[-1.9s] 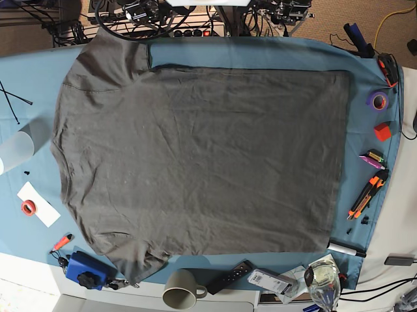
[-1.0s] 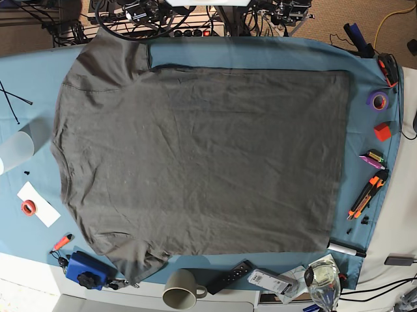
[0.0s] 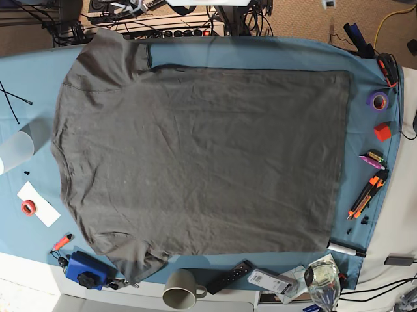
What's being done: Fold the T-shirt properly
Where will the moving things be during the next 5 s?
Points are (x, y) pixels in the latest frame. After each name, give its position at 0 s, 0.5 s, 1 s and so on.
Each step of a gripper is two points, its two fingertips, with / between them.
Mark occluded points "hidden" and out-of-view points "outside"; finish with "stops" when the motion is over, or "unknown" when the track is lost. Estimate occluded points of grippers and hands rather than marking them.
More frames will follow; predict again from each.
robot's left gripper: outside outside outside outside outside outside outside outside outside (312, 26)/(311, 26) (338, 80)/(318, 79)
robot's right gripper: outside outside (59, 10)/(53, 10) (63, 16)/(51, 16) (77, 22)/(63, 21) (103, 26)/(95, 23) (107, 39)/(98, 36) (121, 32)/(117, 32) (92, 35)/(92, 35) (92, 45)/(91, 45) (92, 46)/(92, 46)

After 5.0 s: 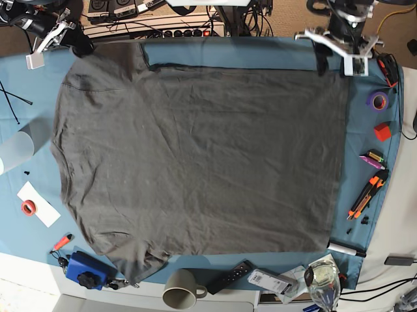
dark grey T-shirt: (194, 158) (194, 158) (194, 158) (194, 158) (194, 158) (198, 154) (203, 138) (206, 131) (205, 137) (204, 142) (204, 145)
white marker with black cap: (346, 250) (346, 250) (346, 250) (346, 250) (347, 248) (351, 243) (352, 240) stops
robot's left gripper: (338, 80)/(318, 79) (346, 81)/(329, 83) (355, 87)/(340, 91) (333, 88)/(323, 90) (324, 85)/(322, 86) (343, 74)/(341, 74) (359, 53)/(357, 53) (361, 61)/(359, 62) (361, 72)/(359, 72) (369, 79)/(367, 79) (362, 79)/(360, 79)
robot's right gripper: (92, 46)/(92, 46) (92, 45)/(92, 46) (92, 45)/(92, 46) (92, 46)/(92, 46) (91, 62)/(90, 62) (69, 51)/(68, 51) (68, 27)/(67, 27) (65, 41)/(65, 41) (57, 56)/(56, 56) (80, 66)/(79, 66) (69, 71)/(68, 71)

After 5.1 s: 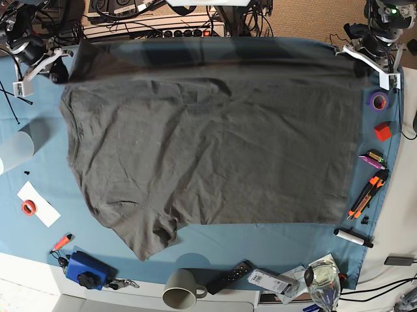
dark grey T-shirt: (204, 146) (203, 153) (203, 157) (201, 161) (201, 163) stops
robot's left gripper: (363, 80)/(361, 81) (361, 97)/(359, 97) (359, 120)/(357, 120) (355, 137)/(353, 137) (349, 152)/(347, 153) (348, 161)/(346, 161) (361, 162)/(349, 164) (366, 161)/(345, 162) (359, 124)/(339, 126) (356, 125)/(336, 128) (354, 123)/(335, 126)
robot's right gripper: (66, 75)/(65, 75) (59, 92)/(58, 92) (67, 114)/(66, 114) (73, 127)/(72, 127) (79, 145)/(78, 145) (79, 149)/(78, 149) (71, 160)/(62, 158) (56, 169)/(47, 167) (43, 168)/(35, 165) (46, 128)/(39, 125) (61, 105)/(54, 102)

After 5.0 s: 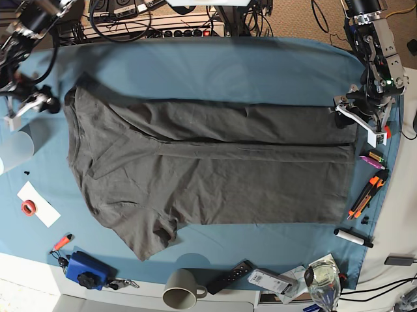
dark grey T-shirt: (199, 164) (199, 164) (199, 164) (198, 164) (199, 149) (202, 131) (204, 124) (206, 120) (205, 119) (202, 118) (197, 117)
robot's left gripper: (354, 123)/(335, 126) (353, 123)/(334, 126) (343, 125)/(342, 125) (341, 121)/(339, 121) (349, 105)/(348, 106) (360, 80)/(358, 80) (361, 73)/(359, 73) (367, 75)/(365, 75) (369, 76)/(358, 76) (382, 94)/(368, 93) (383, 96)/(369, 96)
robot's right gripper: (61, 105)/(54, 102) (83, 105)/(77, 102) (85, 107)/(84, 107) (72, 101)/(71, 100) (64, 83)/(63, 83) (67, 65)/(66, 65) (68, 59)/(66, 59) (66, 61)/(64, 61) (68, 60)/(62, 59) (50, 65)/(44, 63) (48, 66)/(38, 64)

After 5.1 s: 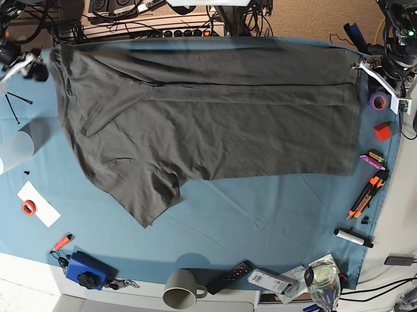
dark grey T-shirt: (196, 116) (196, 116) (196, 116) (196, 116) (198, 115) (201, 114) stops
robot's left gripper: (383, 97)/(369, 96) (378, 100)/(364, 99) (377, 100)/(364, 99) (377, 100)/(364, 99) (377, 100)/(364, 100) (378, 101)/(364, 100) (378, 102)/(364, 101) (379, 101)/(365, 100) (374, 99)/(360, 98) (373, 98)/(359, 98) (375, 102)/(361, 102)
robot's right gripper: (48, 73)/(38, 71) (43, 141)/(31, 140) (75, 178)/(63, 178) (94, 163)/(82, 165) (97, 149)/(96, 150) (95, 130)/(94, 130) (92, 107)/(91, 108) (89, 128)/(80, 132) (65, 151)/(56, 153) (90, 165)/(82, 165) (120, 166)/(113, 165)

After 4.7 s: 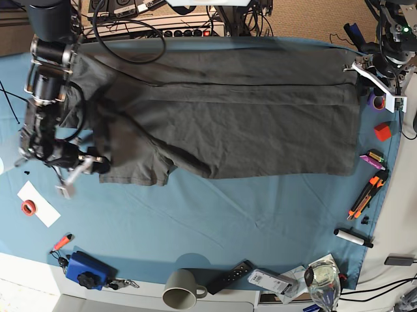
dark grey T-shirt: (203, 111) (203, 111) (203, 111) (203, 111) (203, 111) (203, 111) (202, 112) (200, 114) (199, 112) (198, 105) (199, 98)
robot's left gripper: (374, 99)/(360, 99) (374, 122)/(360, 121) (380, 152)/(362, 152) (355, 171)/(338, 168) (356, 171)/(339, 171) (340, 166)/(338, 167) (334, 165)/(333, 165) (332, 177)/(331, 177) (347, 161)/(346, 161) (350, 141)/(349, 141) (356, 130)/(355, 130)
robot's right gripper: (109, 161)/(101, 160) (120, 165)/(113, 164) (120, 164)/(113, 163) (120, 164)/(113, 163) (120, 163)/(113, 162) (116, 161)/(115, 161) (108, 179)/(108, 179) (104, 200)/(103, 200) (96, 192)/(95, 192) (96, 173)/(95, 173) (88, 153)/(88, 153)

